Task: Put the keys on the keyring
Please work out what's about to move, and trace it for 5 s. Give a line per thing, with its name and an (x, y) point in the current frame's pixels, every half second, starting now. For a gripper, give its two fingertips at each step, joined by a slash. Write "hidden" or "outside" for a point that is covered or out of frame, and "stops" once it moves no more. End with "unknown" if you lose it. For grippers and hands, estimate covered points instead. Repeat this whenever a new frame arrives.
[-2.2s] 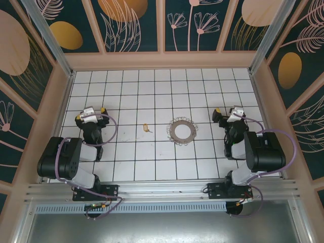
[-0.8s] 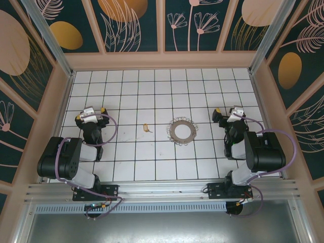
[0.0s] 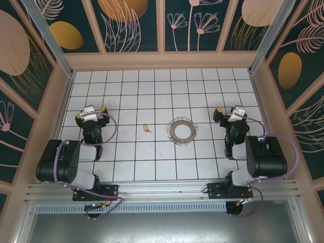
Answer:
robot's left gripper: (83, 113)/(101, 108) (90, 91)/(108, 88) (131, 107)/(146, 107) (153, 124)/(165, 127) (165, 119)/(171, 122) (168, 122)/(171, 124) (169, 124)/(172, 126) (170, 126)/(172, 127) (171, 127)/(172, 127) (171, 131)/(171, 131) (169, 134)/(171, 135)
robot's right gripper: (220, 108)/(237, 110) (220, 100)/(236, 105) (197, 114)/(213, 117) (192, 122)/(206, 123) (190, 122)/(203, 123) (188, 123)/(201, 124) (188, 124)/(201, 124) (188, 123)/(201, 124) (189, 122)/(201, 122) (193, 119)/(205, 119) (195, 119)/(207, 119)

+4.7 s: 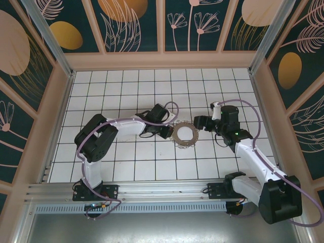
metal disc with keyrings: (185, 134) (184, 135) (184, 135) (184, 135) (184, 135) (184, 135) (184, 135) (184, 135) (184, 135) (183, 136) (175, 132)

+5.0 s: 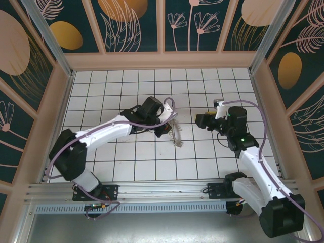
metal disc with keyrings: (175, 132) (173, 132) (173, 133) (175, 136) (174, 136) (173, 130) (172, 133) (173, 136) (174, 135) (174, 136) (172, 138)
robot's left gripper: (170, 128)/(170, 128) (170, 122)/(170, 122) (171, 120)/(171, 120) (172, 123)/(172, 123) (173, 124)/(173, 124) (173, 123)/(173, 123) (173, 123)/(173, 123) (173, 122)/(173, 124) (173, 122)/(174, 125) (173, 124)/(173, 124) (172, 127)/(172, 127)
robot's right gripper: (196, 115)/(205, 114) (182, 123)/(187, 117) (178, 127)/(180, 118) (177, 130)/(178, 124) (176, 128)/(177, 120) (173, 129)/(175, 122) (173, 125)/(173, 123) (174, 124)/(174, 124) (175, 125)/(175, 125) (176, 124)/(176, 124) (175, 127)/(176, 122)

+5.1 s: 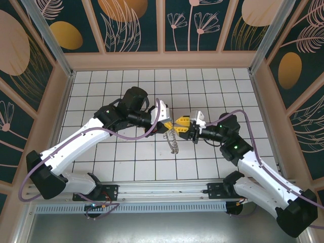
robot's right gripper: (174, 128)/(176, 122) (173, 129)/(173, 127) (176, 127)/(176, 127) (176, 127)/(176, 127) (177, 128)/(177, 128) (177, 129)/(178, 124) (179, 128)/(181, 123) (173, 130)/(175, 123) (169, 127)/(169, 124) (169, 130)/(171, 125) (170, 128)/(170, 128)

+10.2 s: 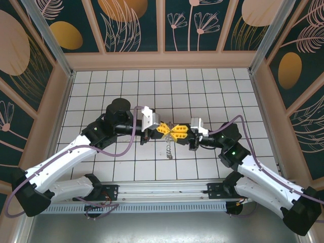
metal disc with keyrings: (169, 141) (168, 137) (161, 142) (147, 138) (136, 138) (134, 141) (134, 142) (135, 142) (142, 142) (144, 142) (145, 142)
key with yellow tag: hidden hidden hidden hidden (147, 129) (147, 128) (150, 128) (160, 132) (169, 136) stops
robot's left gripper: (169, 130)/(169, 130) (168, 128)/(168, 128) (160, 132)/(160, 132) (140, 125)/(140, 125) (131, 133)/(131, 133) (127, 135)/(127, 135) (127, 136)/(127, 136) (130, 135)/(130, 135) (137, 134)/(137, 134) (141, 134)/(141, 134) (142, 134)/(142, 134)
robot's right gripper: (171, 134)/(171, 131) (176, 132)/(179, 122) (179, 109)/(185, 105) (158, 114)/(163, 111) (147, 129)/(151, 126) (148, 132)/(150, 129) (150, 130)/(150, 130) (167, 136)/(167, 136) (173, 134)/(178, 132) (174, 137)/(179, 135) (174, 137)/(178, 135)

